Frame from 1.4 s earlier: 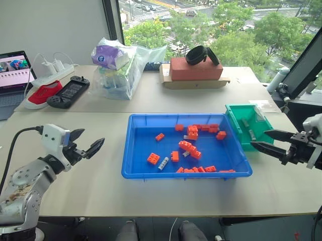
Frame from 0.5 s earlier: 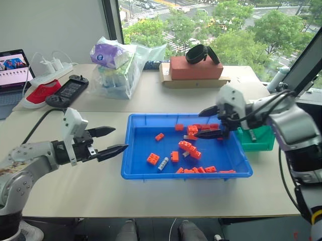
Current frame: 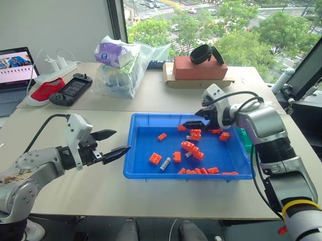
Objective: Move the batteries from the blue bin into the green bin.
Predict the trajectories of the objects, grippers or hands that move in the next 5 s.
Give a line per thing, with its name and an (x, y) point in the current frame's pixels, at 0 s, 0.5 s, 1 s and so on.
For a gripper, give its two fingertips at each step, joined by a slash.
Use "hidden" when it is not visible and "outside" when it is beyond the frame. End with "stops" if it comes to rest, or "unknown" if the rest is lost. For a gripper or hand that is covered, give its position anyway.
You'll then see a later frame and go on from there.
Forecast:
grey battery: (193, 138) (192, 139) (191, 140) (190, 142) (190, 142) (190, 142) (190, 142) (190, 142) (193, 134) (224, 108) (250, 112)
stack of orange bricks: (195, 133) (194, 131) (192, 130) (194, 128) (218, 129) (213, 141) stops
small orange brick: (182, 128) (176, 128) (170, 128) (165, 128) (165, 128) (165, 128) (165, 128) (165, 128) (166, 127) (168, 127) (169, 127)
left gripper: (117, 132)/(131, 147) (118, 129)/(132, 144) (119, 126)/(133, 142) (120, 123)/(134, 140) (126, 122)/(139, 138) (128, 122)/(141, 138) (129, 123)/(142, 140) (126, 124)/(140, 142) (128, 122)/(142, 140) (136, 114)/(149, 132) (160, 103)/(174, 121)
right gripper: (195, 114)/(182, 125) (194, 118)/(185, 127) (194, 122)/(187, 129) (197, 123)/(192, 130) (222, 123)/(215, 130) (212, 119)/(200, 132) (199, 130)/(194, 139) (194, 134)/(190, 142) (196, 129)/(193, 135) (227, 107)/(224, 111) (252, 112)/(248, 115)

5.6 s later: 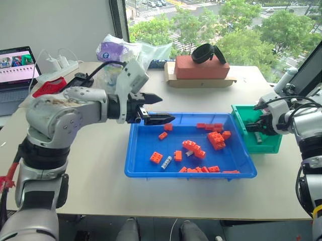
grey battery: (191, 153) (191, 153) (191, 153) (191, 153) (191, 153) (190, 153) (190, 154) (191, 153) (191, 153) (209, 116) (242, 113)
long orange brick assembly: (194, 149) (194, 149) (194, 149) (194, 149) (195, 144) (199, 137) (202, 131) stops
left gripper: (163, 99)/(176, 117) (153, 106)/(162, 127) (146, 114)/(154, 136) (141, 124)/(149, 146) (143, 124)/(152, 146) (146, 124)/(154, 147) (148, 124)/(156, 147) (149, 123)/(157, 146) (148, 122)/(156, 144) (149, 121)/(157, 144) (153, 117)/(163, 140)
right gripper: (247, 124)/(245, 128) (220, 120)/(214, 136) (206, 132)/(200, 146) (197, 141)/(192, 148) (196, 140)/(191, 149) (197, 137)/(192, 152) (198, 135)/(193, 154) (195, 142)/(190, 158) (194, 147)/(186, 158) (207, 114)/(203, 118) (238, 110)/(236, 113)

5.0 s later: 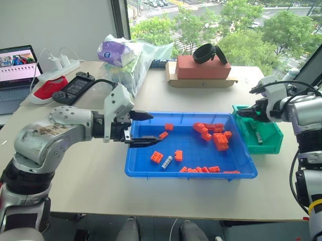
grey battery: (242, 113) (255, 139) stops
grey battery: (167, 162) (167, 162) (167, 162) (167, 162) (166, 162) (172, 148) (209, 102) (242, 109) (250, 135) hidden hidden
square orange brick: (156, 157) (156, 157) (156, 157) (156, 157) (156, 155) (153, 147) stops
left gripper: (153, 117)/(163, 140) (153, 117)/(162, 140) (136, 123)/(145, 144) (131, 129)/(142, 150) (131, 132)/(142, 152) (131, 132)/(142, 153) (137, 129)/(147, 150) (139, 127)/(148, 148) (134, 116)/(146, 136) (105, 111)/(123, 126) (98, 120)/(117, 130)
right gripper: (238, 110)/(236, 113) (254, 102)/(235, 110) (195, 123)/(192, 143) (168, 146)/(169, 166) (167, 151)/(167, 168) (176, 146)/(174, 151) (214, 103)/(210, 108) (246, 110)/(242, 114) (253, 98)/(241, 107) (244, 108)/(232, 119) (253, 124)/(242, 133)

